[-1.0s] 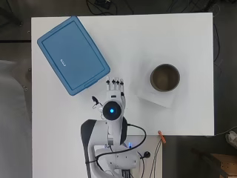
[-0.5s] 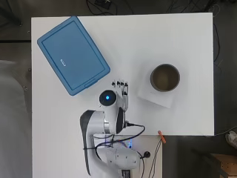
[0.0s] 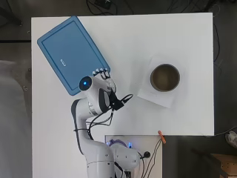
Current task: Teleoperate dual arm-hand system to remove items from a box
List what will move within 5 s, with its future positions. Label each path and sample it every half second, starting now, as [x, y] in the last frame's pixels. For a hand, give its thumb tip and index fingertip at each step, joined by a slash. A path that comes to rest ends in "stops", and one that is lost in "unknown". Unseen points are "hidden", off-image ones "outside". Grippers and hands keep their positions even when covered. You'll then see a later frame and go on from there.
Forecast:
blue plastic lid: [73, 56] [73, 56] [73, 56] [70, 51] [46, 16] [48, 6] [50, 6] stops
red snack packet: hidden hidden hidden hidden hidden hidden hidden hidden hidden [85, 70] [118, 67]
white five-fingered robot hand: [91, 88]/[94, 72] [87, 85]/[91, 72] [86, 83]/[88, 70] [79, 77]/[79, 67] [65, 69]/[63, 61] [65, 65]/[66, 48] [71, 69]/[70, 53] [77, 70]/[77, 55] [79, 70]/[80, 62] [84, 73]/[85, 66] [117, 71]/[118, 63]

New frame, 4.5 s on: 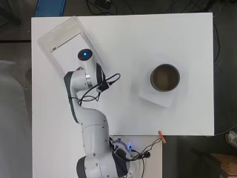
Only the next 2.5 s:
red snack packet: [85, 70] [118, 67] [150, 63] [159, 67] [161, 72] [164, 78]
white five-fingered robot hand: [84, 73]/[85, 66] [117, 71]/[118, 63] [150, 68]/[152, 60] [151, 69]/[155, 58] [144, 71]/[150, 55] [137, 73]/[145, 53]

